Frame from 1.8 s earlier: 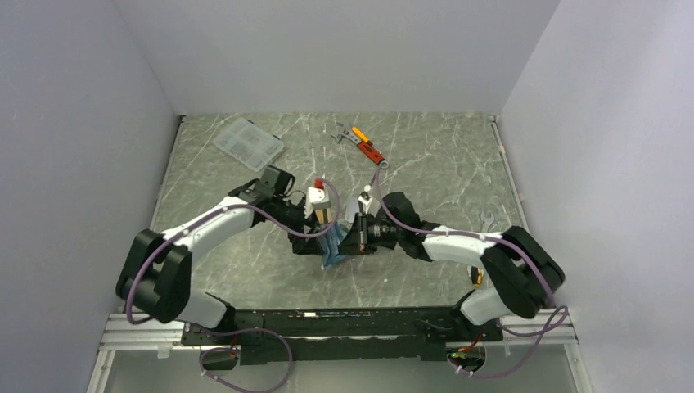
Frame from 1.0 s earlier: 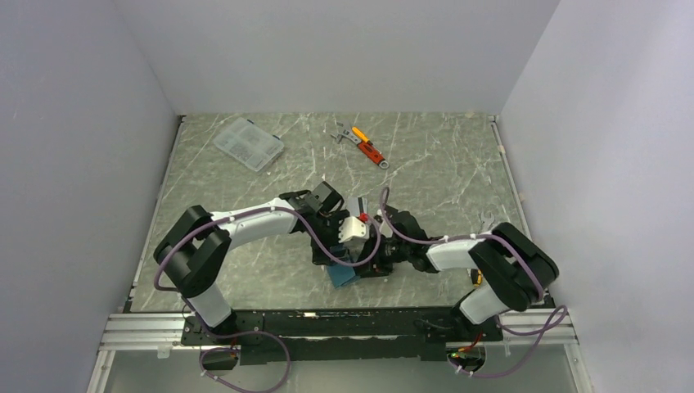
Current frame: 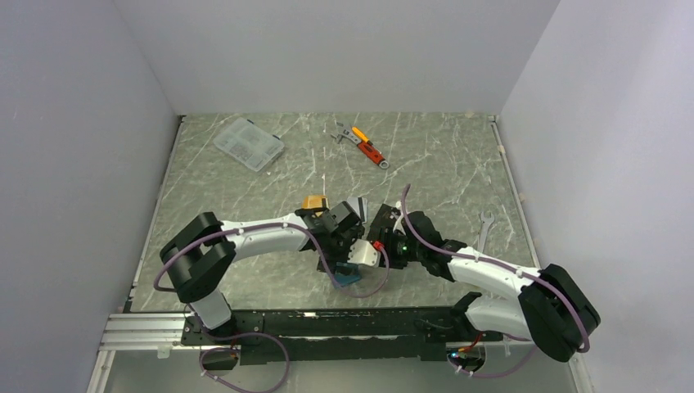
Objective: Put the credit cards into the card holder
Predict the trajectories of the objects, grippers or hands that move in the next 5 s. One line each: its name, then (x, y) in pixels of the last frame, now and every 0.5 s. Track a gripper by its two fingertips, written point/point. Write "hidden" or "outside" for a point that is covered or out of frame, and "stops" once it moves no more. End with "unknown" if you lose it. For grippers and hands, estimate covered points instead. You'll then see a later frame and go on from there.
robot's left gripper: (342, 242)/(335, 269) (336, 229)/(329, 261) (284, 193)/(288, 228) (311, 259)/(307, 270) (339, 258)/(324, 271) (337, 262)/(334, 264) stops
robot's right gripper: (364, 261)/(374, 262) (361, 250)/(375, 251) (352, 245)/(369, 243) (343, 251)/(346, 251) (345, 262)/(347, 262) (351, 254)/(354, 254) (358, 235)/(369, 234) (362, 251)/(370, 249) (367, 250)/(368, 250) (365, 250)/(365, 250) (356, 254)/(356, 254)

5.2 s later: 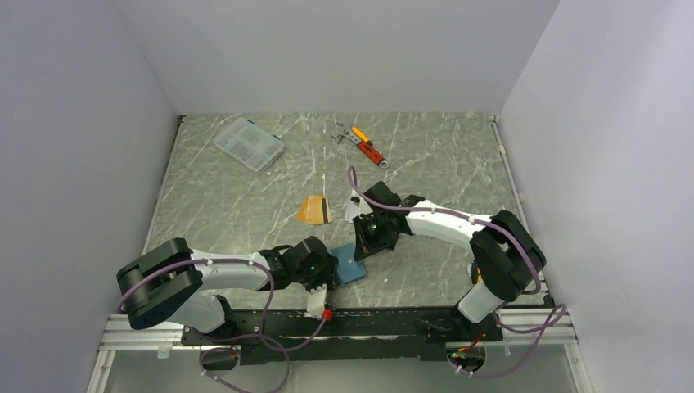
robot's left gripper: (336, 261)/(334, 262) (335, 261)/(333, 262) (335, 261)/(333, 262) (335, 261)/(333, 262) (335, 262)/(333, 262) (334, 262)/(332, 263) (334, 262)/(332, 263) (334, 262)/(332, 263) (333, 262)/(332, 262) (330, 253)/(327, 255) (316, 205)/(313, 212)
robot's right gripper: (356, 259)/(356, 259) (354, 260)/(354, 260) (352, 261)/(352, 261) (351, 260)/(351, 260) (349, 260)/(349, 260) (347, 261)/(347, 261) (347, 261)/(348, 261) (348, 261)/(348, 261) (346, 264)/(346, 264) (343, 259)/(350, 260) (342, 242)/(354, 243)

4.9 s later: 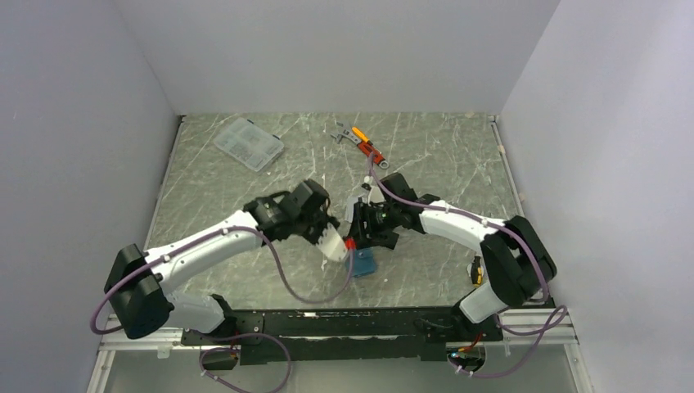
robot's left gripper: (320, 213)/(317, 220) (245, 149)/(265, 178) (239, 203)/(263, 219) (239, 204)/(264, 217) (238, 189)/(264, 204) (231, 184)/(258, 195) (230, 184)/(257, 195) (230, 184)/(257, 195) (230, 184)/(257, 194) (251, 160)/(266, 175) (261, 190)/(275, 210)
robot's right gripper: (344, 245)/(356, 247) (360, 173)/(386, 178) (442, 196)/(472, 207) (461, 196)/(488, 212) (455, 190)/(483, 204) (453, 193)/(481, 207) (452, 190)/(481, 202) (456, 189)/(485, 200) (451, 193)/(480, 202) stops

